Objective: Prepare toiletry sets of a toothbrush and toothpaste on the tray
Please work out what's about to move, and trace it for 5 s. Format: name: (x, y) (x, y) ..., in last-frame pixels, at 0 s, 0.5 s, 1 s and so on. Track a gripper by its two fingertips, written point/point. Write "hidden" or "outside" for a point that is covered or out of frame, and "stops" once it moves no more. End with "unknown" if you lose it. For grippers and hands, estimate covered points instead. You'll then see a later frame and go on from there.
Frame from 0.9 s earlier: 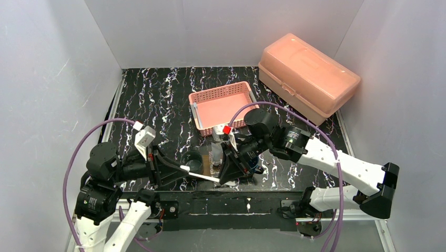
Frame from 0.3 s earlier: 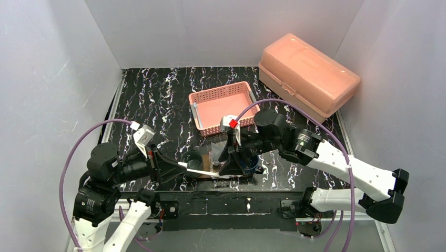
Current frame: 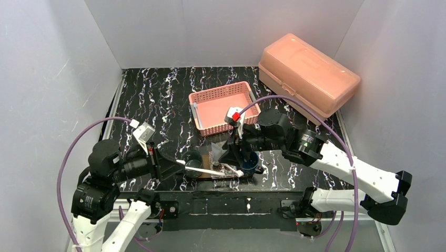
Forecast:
white toothbrush: (201, 170) (198, 167) (193, 168) (193, 167) (193, 165) (199, 168) (204, 165) (208, 165) stops
robot's left gripper: (183, 163)/(184, 164) (182, 159)/(183, 160) (177, 160)/(179, 161) (179, 163)/(180, 165) (181, 156)/(183, 158) (194, 163)/(195, 165) (202, 160)/(204, 162) (206, 162)/(208, 164) (207, 163)/(209, 164) (209, 162)/(211, 164) (214, 162)/(216, 163)
robot's right gripper: (218, 160)/(222, 148) (219, 150)/(226, 138) (216, 149)/(224, 138) (215, 148)/(223, 137) (215, 147)/(223, 136) (216, 145)/(224, 135) (223, 141)/(232, 130) (224, 142)/(233, 131) (225, 144)/(234, 133) (226, 146)/(235, 135) (228, 147)/(237, 136)

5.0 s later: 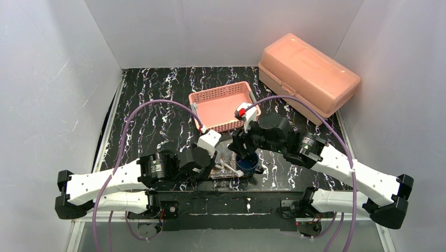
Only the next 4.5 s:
robot's left gripper: (214, 162)/(215, 163) (213, 161)/(215, 162) (212, 160)/(214, 162) (210, 161)/(217, 167) (206, 155)/(220, 168) (194, 135)/(213, 147) (167, 123)/(189, 128) (157, 131)/(179, 134) (155, 135)/(177, 138) (158, 135)/(179, 140)
robot's right gripper: (227, 147)/(237, 136) (229, 148)/(238, 137) (229, 149)/(239, 138) (229, 149)/(239, 137) (231, 144)/(244, 132) (242, 122)/(258, 114) (268, 107)/(285, 106) (277, 108)/(298, 107) stops

